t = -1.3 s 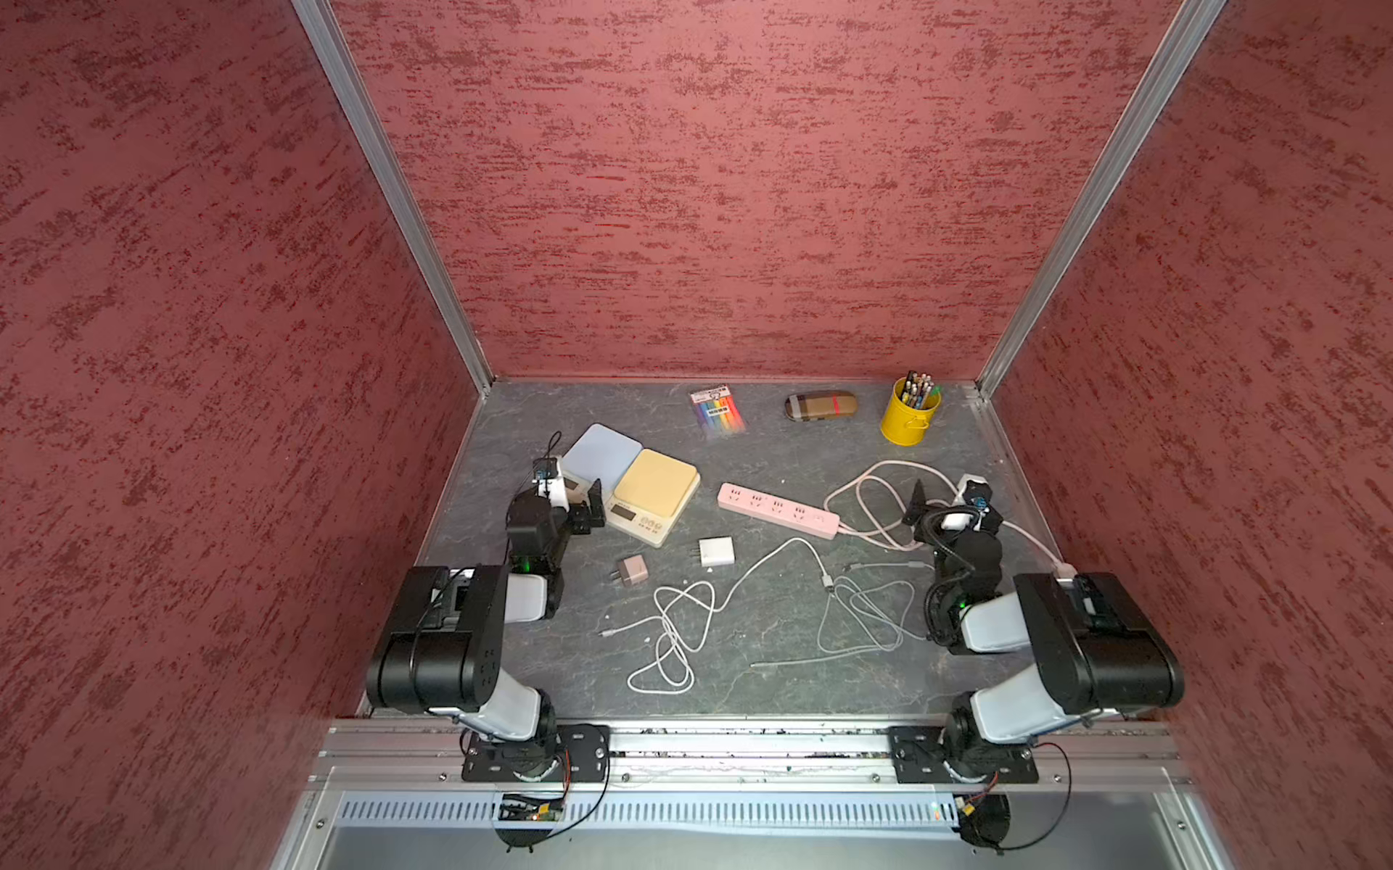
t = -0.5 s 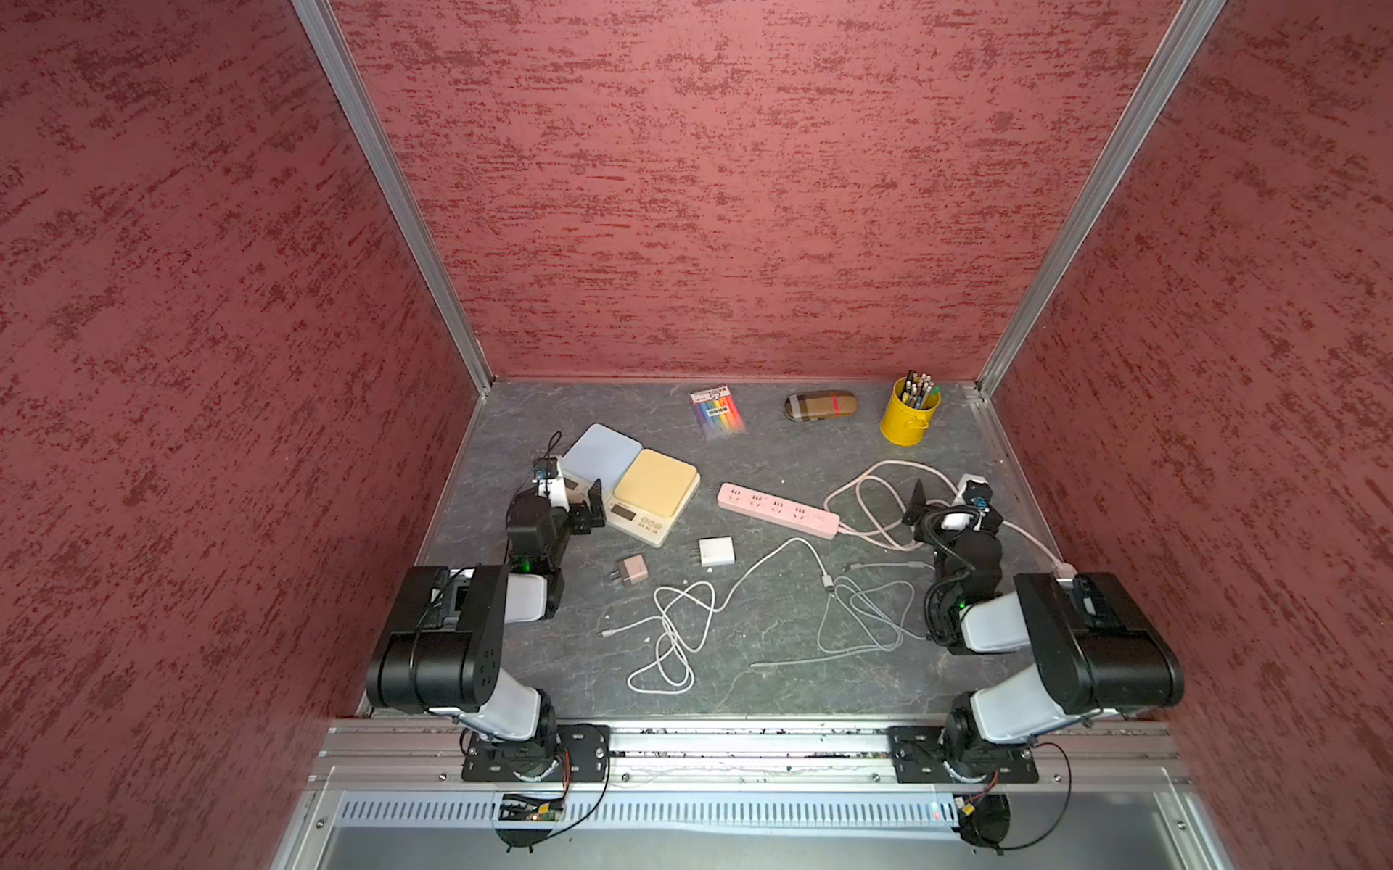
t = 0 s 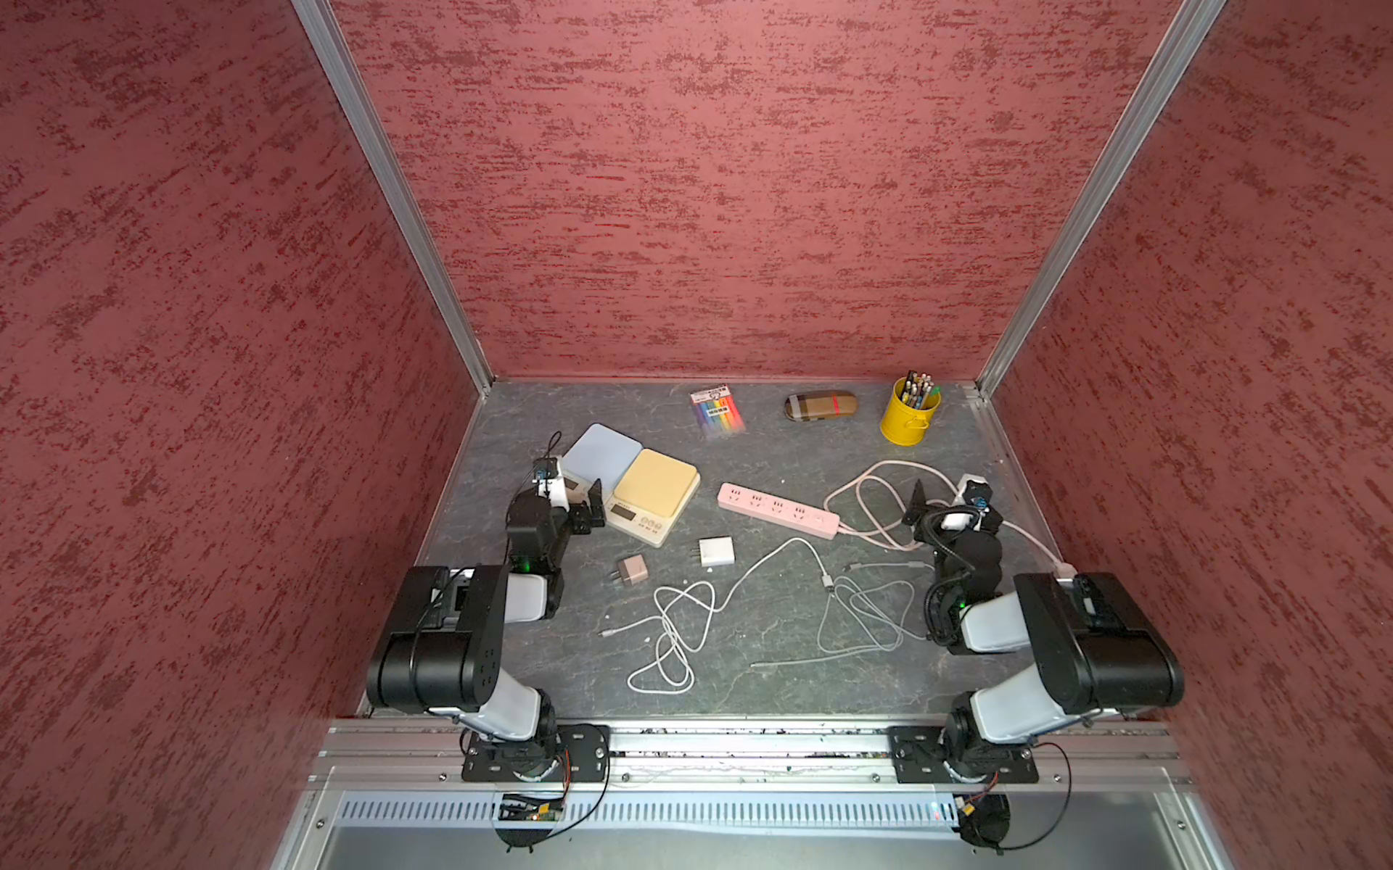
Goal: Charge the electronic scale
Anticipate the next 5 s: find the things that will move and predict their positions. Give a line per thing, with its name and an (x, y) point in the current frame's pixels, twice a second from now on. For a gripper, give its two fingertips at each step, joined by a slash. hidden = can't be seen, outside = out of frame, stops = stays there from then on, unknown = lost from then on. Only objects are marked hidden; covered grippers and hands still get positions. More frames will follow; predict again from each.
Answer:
white charger block: (716, 552) (716, 552) (716, 552) (716, 552) (716, 552) (723, 552) (723, 509) (725, 498) (734, 498) (745, 489) (757, 480)
robot's left gripper: (546, 482)/(596, 481) (554, 460)/(604, 461) (664, 469)/(706, 496) (698, 536)/(725, 575) (706, 539)/(724, 566) (713, 549)/(724, 566) (710, 506)/(723, 525) (713, 493)/(727, 513) (714, 487)/(729, 508) (706, 479)/(730, 513) (697, 454)/(721, 458)
robot's right gripper: (923, 483)/(977, 495) (933, 465)/(989, 479) (845, 468)/(886, 474) (797, 494)/(833, 498) (791, 495)/(825, 501) (786, 487)/(819, 494) (785, 448)/(813, 455) (725, 478)/(748, 477) (717, 499)/(727, 498) (720, 489)/(726, 483) (757, 489)/(762, 480)

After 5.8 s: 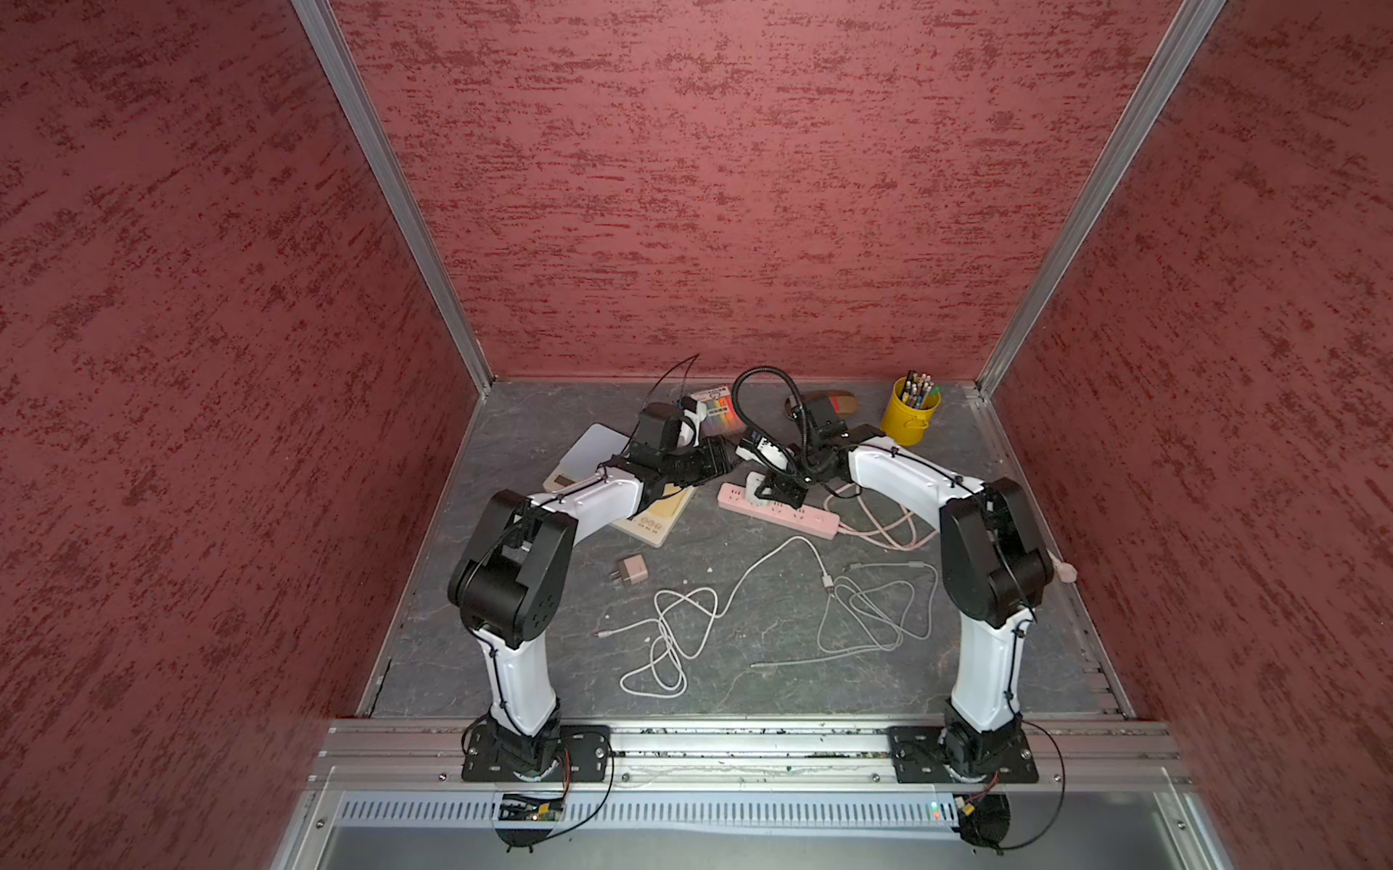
robot's left gripper: (727, 460)/(746, 452) (732, 466)/(750, 458) (734, 469)/(752, 461) (737, 474)/(755, 466) (746, 477)/(756, 472) (747, 475)/(754, 473) (747, 476)/(752, 474) (730, 479)/(753, 475) (741, 498)/(765, 503) (748, 512)/(772, 519) (741, 515)/(766, 521)
robot's right gripper: (758, 494)/(762, 486) (760, 490)/(763, 481) (760, 489)/(763, 480) (760, 491)/(764, 482) (758, 493)/(762, 484) (759, 497)/(763, 488) (758, 495)/(762, 487) (765, 475)/(785, 454) (812, 533)/(836, 527) (815, 567)/(835, 564) (816, 576)/(816, 576)

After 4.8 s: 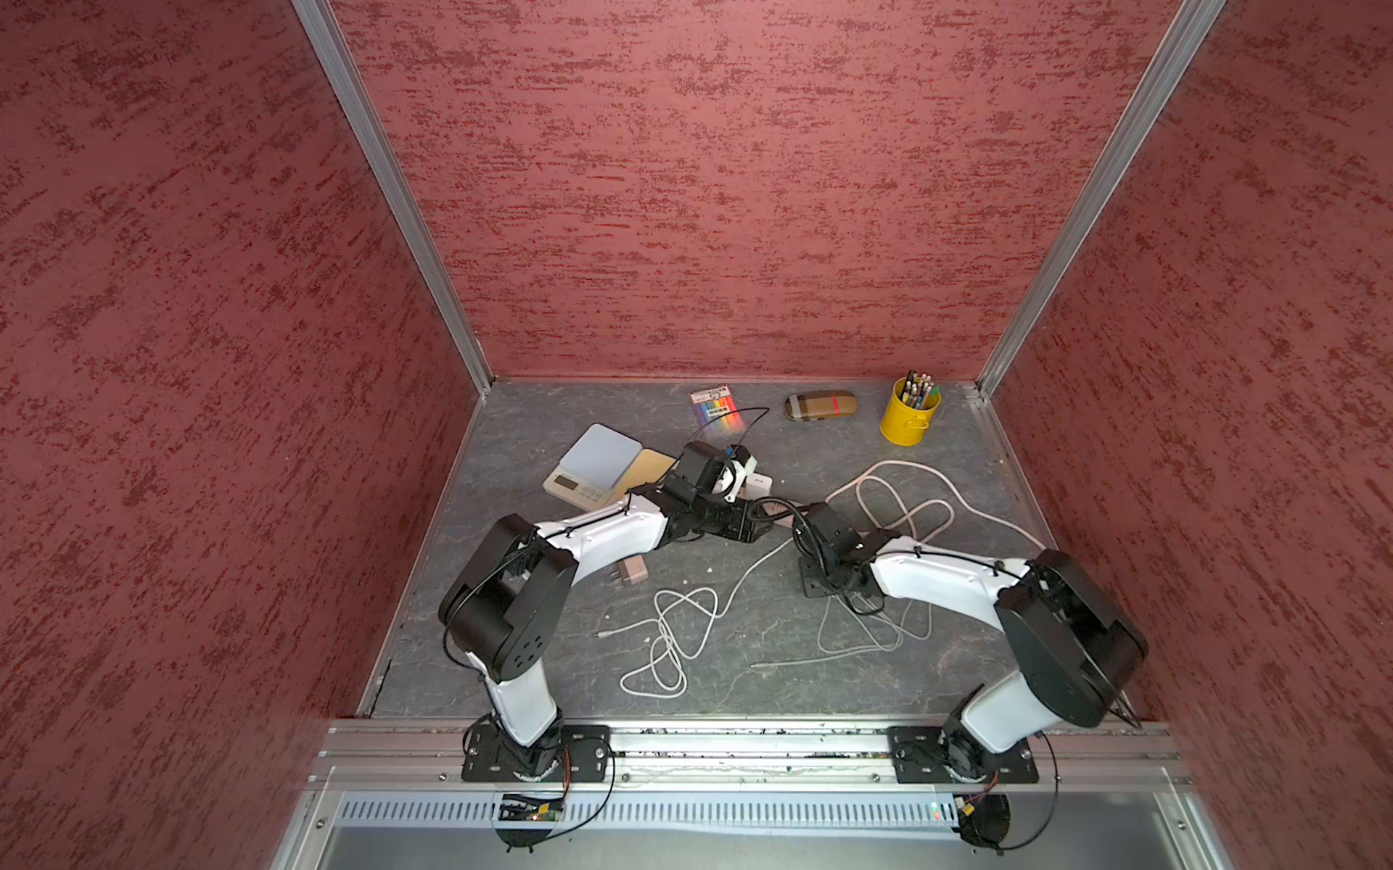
thick white USB cable: (694, 620) (692, 618) (681, 609) (679, 607) stops
robot's left gripper: (746, 517)/(771, 523) (718, 508)/(742, 512) (726, 482)/(745, 502) (705, 470)/(718, 490) (714, 494)/(721, 505) (724, 503)/(725, 503) (717, 476)/(717, 476) (707, 468)/(707, 468) (705, 468)/(706, 468) (700, 470)/(707, 470) (715, 459)/(730, 461)
robot's right gripper: (810, 578)/(827, 576) (810, 561)/(810, 561) (756, 523)/(756, 523) (751, 526)/(751, 526) (752, 526)/(752, 526) (754, 519)/(762, 511) (762, 477)/(792, 456) (732, 482)/(759, 463) (732, 482)/(737, 477) (725, 489)/(726, 488) (735, 468)/(736, 467)

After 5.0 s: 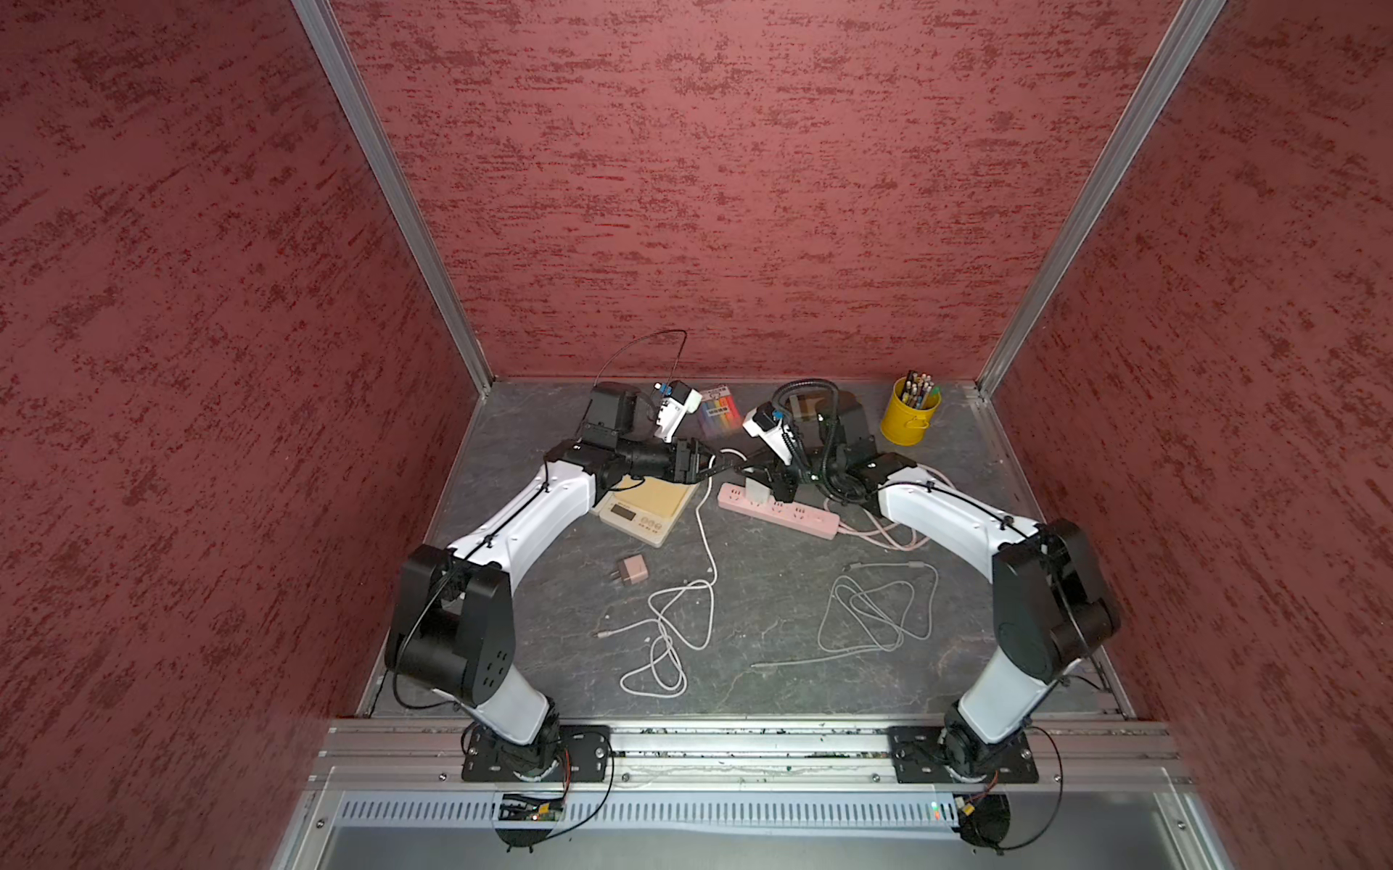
robot's left gripper: (715, 459)/(730, 461) (741, 456)/(741, 457) (739, 456)/(739, 456) (740, 457)/(740, 457) (750, 445)/(750, 445) (746, 450)/(747, 450) (749, 454)/(750, 454) stops

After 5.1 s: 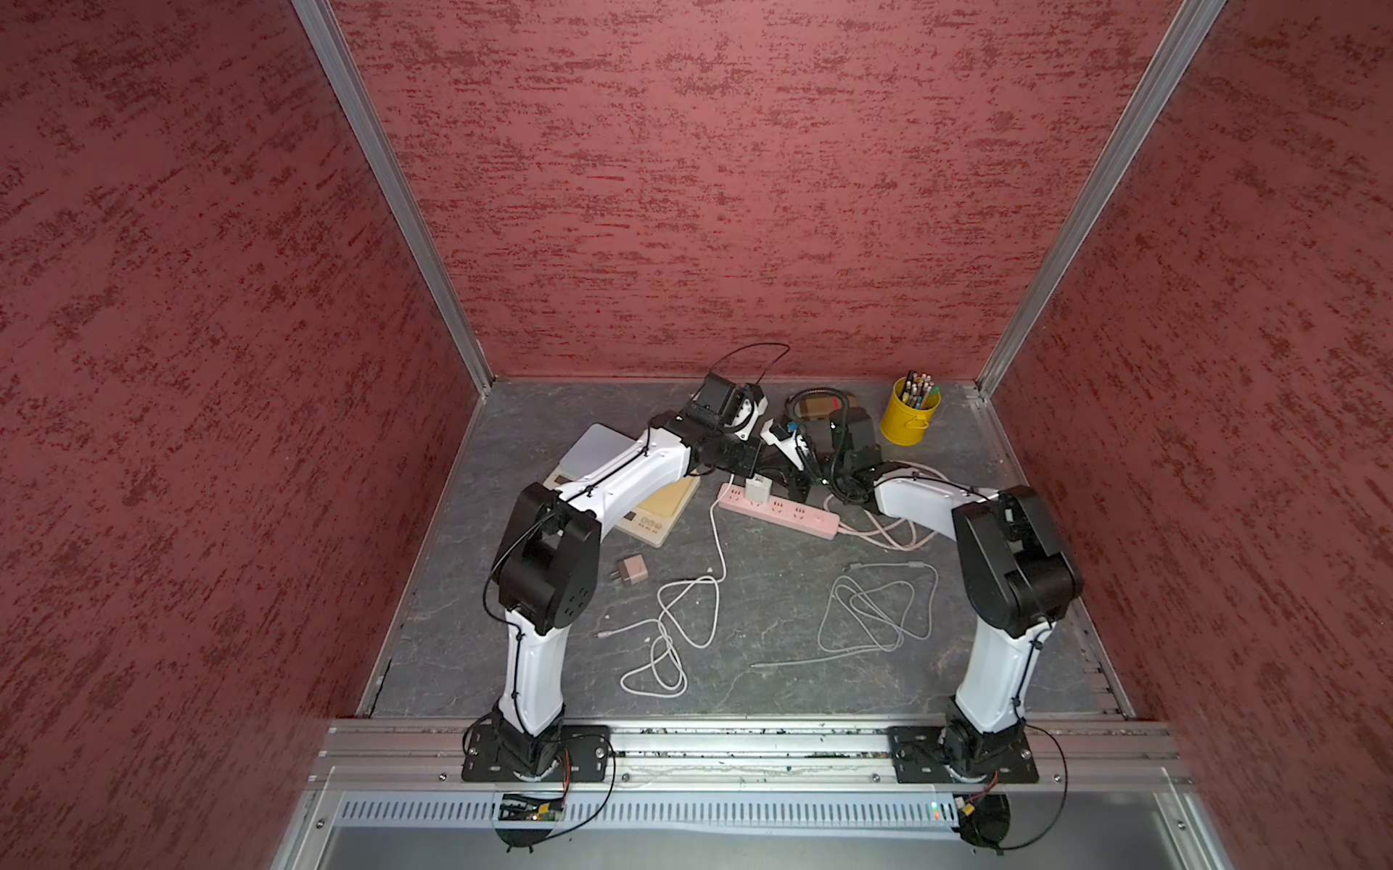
robot's left gripper: (758, 458)/(758, 458) (758, 461)/(759, 461) (762, 463)/(763, 463) (764, 463)/(764, 463) (762, 463)/(763, 463) (773, 466)/(774, 466) (730, 444)/(731, 444) (724, 459)/(724, 460) (730, 471)/(730, 471) (729, 457)/(732, 473) (700, 434)/(718, 436)
robot's right gripper: (754, 468)/(755, 467) (754, 471)/(755, 469) (757, 473)/(758, 471) (758, 472)/(759, 470) (757, 471)/(758, 470) (755, 482)/(766, 467) (781, 477)/(787, 458) (758, 500)/(758, 471) (735, 493)/(732, 468) (730, 491)/(729, 485) (725, 464)/(728, 459)

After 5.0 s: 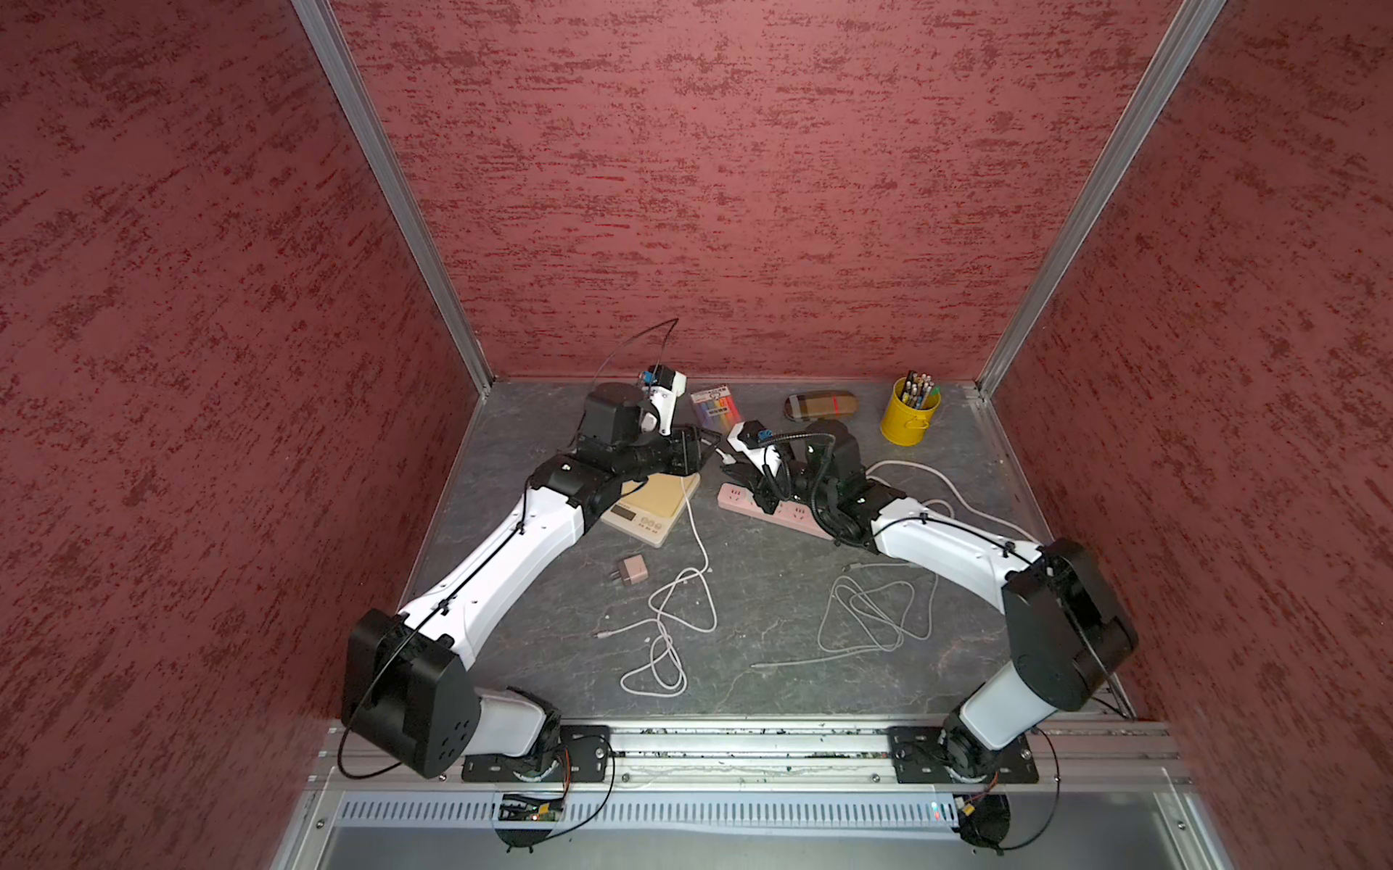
thick white USB cable: (675, 589) (675, 584) (675, 579) (675, 576) (675, 573) (678, 559) stops
robot's left gripper: (700, 434)/(718, 436) (717, 451)/(730, 444) (721, 443)/(731, 436) (725, 445)/(735, 438) (725, 437)/(726, 437) (724, 432)/(725, 432) (732, 437)/(732, 437) (739, 438)/(739, 438) (747, 438)/(747, 439) (754, 442)/(754, 443) (768, 457)/(768, 458)
robot's right gripper: (725, 464)/(728, 459) (733, 451)/(736, 447) (732, 452)/(736, 448) (734, 459)/(738, 455) (728, 467)/(732, 462) (748, 460)/(754, 441) (733, 467)/(735, 454) (731, 457)/(731, 455) (735, 456)/(736, 455) (743, 458)/(744, 457) (758, 471)/(759, 470)

